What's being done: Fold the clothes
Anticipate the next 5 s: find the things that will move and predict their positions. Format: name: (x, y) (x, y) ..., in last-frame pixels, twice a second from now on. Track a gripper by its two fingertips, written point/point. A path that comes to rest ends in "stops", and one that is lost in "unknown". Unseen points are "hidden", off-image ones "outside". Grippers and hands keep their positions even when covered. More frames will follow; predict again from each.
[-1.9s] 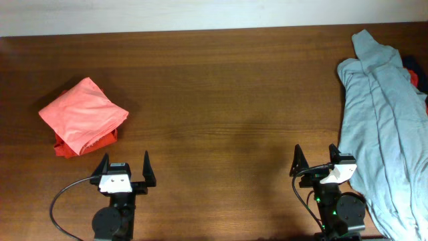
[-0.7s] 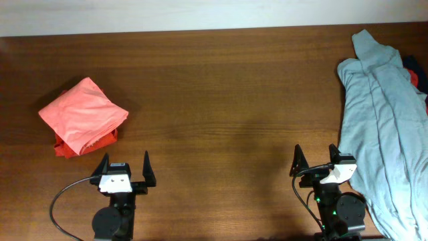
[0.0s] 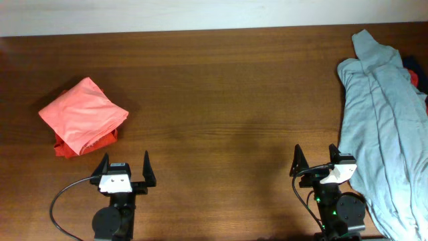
light blue t-shirt: (386, 131) (386, 131) (386, 131) (386, 131) (386, 131) (386, 131) (386, 131) (369, 127) (328, 117) (287, 108) (263, 101)
robot's left gripper: (107, 154)/(143, 151) (107, 154)/(143, 151) (105, 151)/(143, 148) (105, 126)/(144, 125) (113, 120)/(151, 121) (114, 120)/(151, 121) (115, 120)/(152, 121) (115, 120)/(152, 121) (115, 120)/(152, 121) (116, 122)/(153, 123) (169, 123)/(197, 125)
robot's right gripper: (298, 146)/(330, 145) (297, 146)/(330, 145) (298, 148)/(331, 149) (306, 113)/(343, 113) (403, 83)/outside (418, 117)/outside (419, 121)/outside (424, 123)/(425, 123) (288, 87)/(288, 87) (225, 96)/(253, 84) (299, 99)/(337, 97)

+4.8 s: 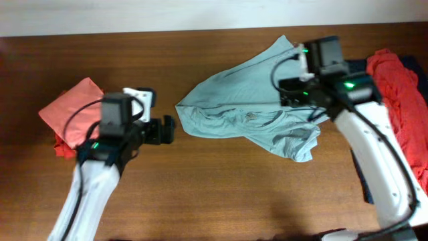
light blue t-shirt: (263, 102) (264, 101) (238, 93) (203, 83) (202, 83) (200, 85) (196, 91) (192, 97) (203, 105) (218, 113) (225, 122)
robot's left gripper: (143, 119)/(175, 121) (189, 123)/(208, 123) (156, 85)/(156, 85) (141, 112)/(170, 105) (169, 114)/(197, 124) (182, 114)/(182, 114) (127, 132)/(127, 132) (132, 152)/(132, 152) (132, 154)/(132, 154) (133, 156)/(133, 156) (128, 189)/(134, 187)
robot's right gripper: (285, 93)/(322, 89) (301, 99)/(338, 97) (300, 100)/(338, 98) (301, 100)/(338, 99) (300, 100)/(337, 99) (300, 100)/(337, 99) (300, 102)/(337, 100) (287, 112)/(320, 110) (273, 116)/(298, 115) (312, 135)/(312, 135) (334, 151)/(334, 151)

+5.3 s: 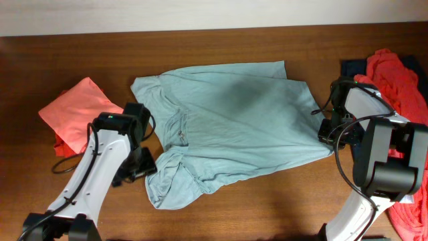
light blue t-shirt: (223, 127) (223, 127) (221, 128) (218, 129) (215, 130) (215, 130) (215, 130) (215, 130) (215, 130) (217, 129) (237, 126)
robot's left gripper: (122, 185)/(146, 177) (148, 146)/(169, 145) (168, 153)/(168, 153) (114, 159)/(119, 157) (115, 184)/(134, 176) (132, 200)/(153, 190) (146, 196)/(154, 191) (133, 205)/(147, 198) (140, 197)/(149, 192) (138, 186)/(138, 186) (103, 114)/(103, 114)
robot's right gripper: (334, 150)/(334, 151) (334, 150)/(334, 151) (334, 150)/(334, 150) (334, 150)/(334, 150) (334, 150)/(334, 150) (334, 150)/(334, 150) (334, 150)/(334, 150) (334, 149)/(334, 150) (334, 149)/(334, 149) (330, 149)/(330, 149) (379, 102)/(380, 102)

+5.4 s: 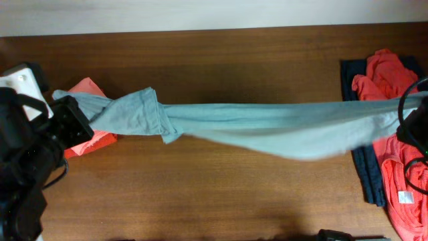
light blue t-shirt: (254, 124) (237, 72) (229, 53) (231, 88) (231, 109) (232, 100) (231, 92) (231, 93) (231, 93) (231, 94) (232, 98)
robot's left gripper: (73, 102)/(73, 102) (119, 36)/(119, 36) (89, 20)/(89, 20) (136, 128)/(136, 128) (141, 170)/(141, 170) (141, 116)/(141, 116) (143, 100)/(144, 100) (135, 112)/(154, 107) (137, 117)/(155, 114) (137, 127)/(154, 124) (140, 129)/(146, 128)
robot's right gripper: (425, 99)/(426, 99) (358, 61)/(358, 61) (377, 43)/(377, 44) (342, 134)/(343, 134) (340, 152)/(340, 152) (339, 121)/(339, 121) (339, 107)/(341, 107) (324, 112)/(351, 118) (321, 112)/(347, 117) (313, 130)/(335, 134) (321, 140)/(324, 141)

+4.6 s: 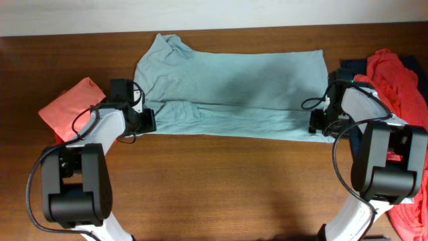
light blue t-shirt: (231, 94) (232, 99) (232, 114) (233, 124) stops
robot's left gripper: (137, 127)/(154, 124) (143, 129)/(143, 129) (136, 156)/(136, 156) (134, 168)/(134, 168) (110, 146)/(127, 140) (114, 117)/(135, 111) (136, 78)/(156, 77) (145, 81)/(162, 81) (158, 84)/(158, 84) (146, 70)/(146, 70) (147, 78)/(147, 78)
robot's right gripper: (313, 134)/(334, 137) (321, 141)/(324, 141) (333, 159)/(336, 159) (334, 161)/(336, 162) (342, 146)/(357, 151) (337, 132)/(355, 138) (327, 128)/(346, 134) (326, 129)/(346, 135) (329, 125)/(343, 129) (338, 87)/(351, 90) (317, 82)/(335, 86)

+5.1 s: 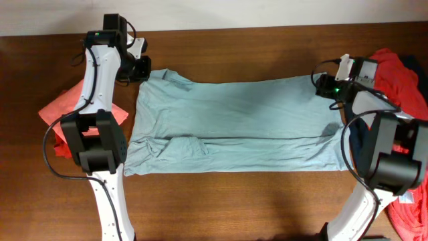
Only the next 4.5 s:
light blue t-shirt: (235, 125) (235, 125) (235, 125) (236, 126) (236, 130) (236, 137) (237, 142) (238, 144) stops
robot's left gripper: (147, 78)/(147, 78) (150, 78)/(150, 78) (151, 78)/(151, 78) (150, 84)/(150, 84) (145, 85)/(145, 85) (134, 102)/(134, 102) (137, 109)/(137, 109) (142, 141)/(142, 141) (142, 147)/(142, 147) (138, 159)/(146, 157)
robot's right gripper: (316, 82)/(333, 86) (311, 75)/(328, 78) (317, 75)/(322, 76) (323, 82)/(323, 82) (330, 92)/(330, 92) (334, 111)/(335, 111) (340, 123)/(341, 123) (341, 123)/(342, 123) (340, 123)/(342, 123) (343, 124)/(347, 125)

